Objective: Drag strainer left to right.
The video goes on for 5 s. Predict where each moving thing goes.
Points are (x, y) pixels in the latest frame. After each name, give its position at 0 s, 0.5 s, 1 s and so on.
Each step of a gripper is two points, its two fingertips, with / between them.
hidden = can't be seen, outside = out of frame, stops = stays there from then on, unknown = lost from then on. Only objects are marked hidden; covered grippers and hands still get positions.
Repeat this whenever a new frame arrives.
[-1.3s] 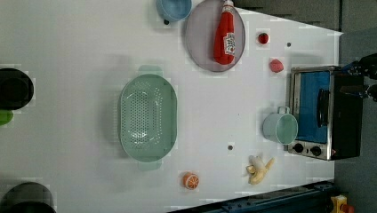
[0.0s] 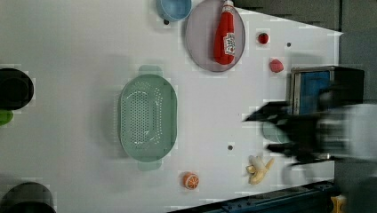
green oval strainer: (148, 118) (148, 118) (148, 118) (154, 119) (158, 118) (169, 112) (190, 108) (213, 109) (228, 111) (244, 112) (259, 113)
black robot gripper: (243, 121)/(265, 148) (177, 125)/(193, 153) (159, 111)/(167, 141) (161, 105)/(164, 132) (161, 104)/(166, 131) (174, 98)/(177, 125) (191, 95)/(191, 121) (211, 97)/(211, 122) (226, 99)/(227, 123) (244, 101)/(245, 123) (258, 103)/(260, 125)

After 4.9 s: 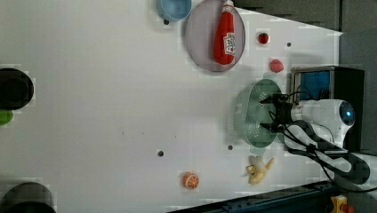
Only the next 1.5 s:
black robot gripper: (260, 102)/(260, 124) (254, 107)/(262, 129) (311, 103)/(322, 128) (368, 110)/(375, 135)

